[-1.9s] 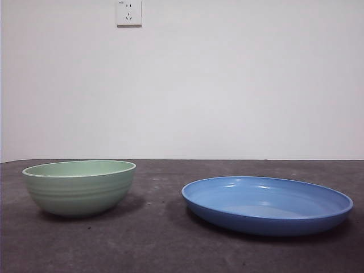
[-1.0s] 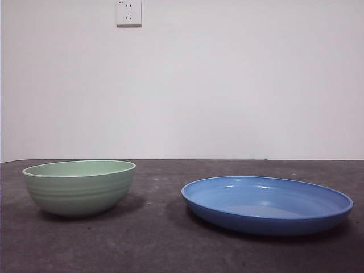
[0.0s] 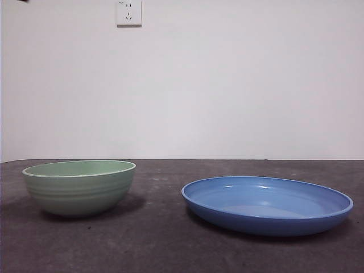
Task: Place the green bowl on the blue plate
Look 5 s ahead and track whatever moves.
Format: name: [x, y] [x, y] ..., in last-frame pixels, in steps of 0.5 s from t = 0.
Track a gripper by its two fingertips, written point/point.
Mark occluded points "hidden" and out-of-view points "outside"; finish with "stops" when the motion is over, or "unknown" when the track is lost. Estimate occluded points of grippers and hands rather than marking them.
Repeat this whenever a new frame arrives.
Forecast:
green bowl: [79, 188] [79, 188] [79, 188] [79, 188] [79, 188] [79, 188] [79, 188] [79, 188] [82, 185] [116, 148] [196, 109]
left gripper: [30, 0]/[27, 2] [42, 22]/[38, 29] [40, 25]/[28, 41] [54, 8]/[16, 56] [56, 17]/[11, 67] [50, 72]/[2, 109] [60, 139]/[3, 160] [67, 171]/[9, 192] [41, 183]/[35, 190] [76, 146]/[70, 149] [157, 109]/[152, 113]

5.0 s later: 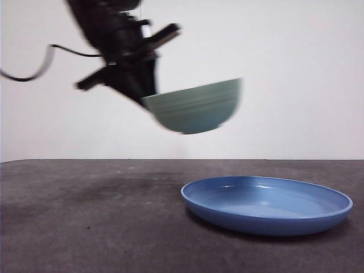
green bowl: [193, 106] [262, 165] [258, 172] [254, 185] stops
left gripper: [155, 107]/[150, 110] [218, 159]/[212, 162] [215, 165]/[209, 168] [221, 169]/[203, 173] [207, 71]/[171, 89] [138, 12]/[98, 38] outside outside outside outside outside
right gripper: outside outside outside outside outside outside outside outside [338, 46]/[363, 69] [319, 144]/[357, 168] [318, 191]/[345, 202]

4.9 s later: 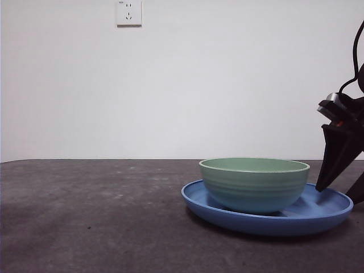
green bowl: [254, 185] [252, 184] [248, 180] [170, 134] [151, 171] [151, 184] stops
blue plate: [267, 206] [265, 204] [260, 200] [176, 154] [158, 191] [158, 205] stops
right gripper: [318, 190]/[347, 202] [320, 193]/[337, 200] [318, 194]/[324, 196] [238, 150]/[243, 152] [220, 177]/[231, 179] [232, 114]/[259, 128] [244, 55]/[280, 79] outside outside outside outside

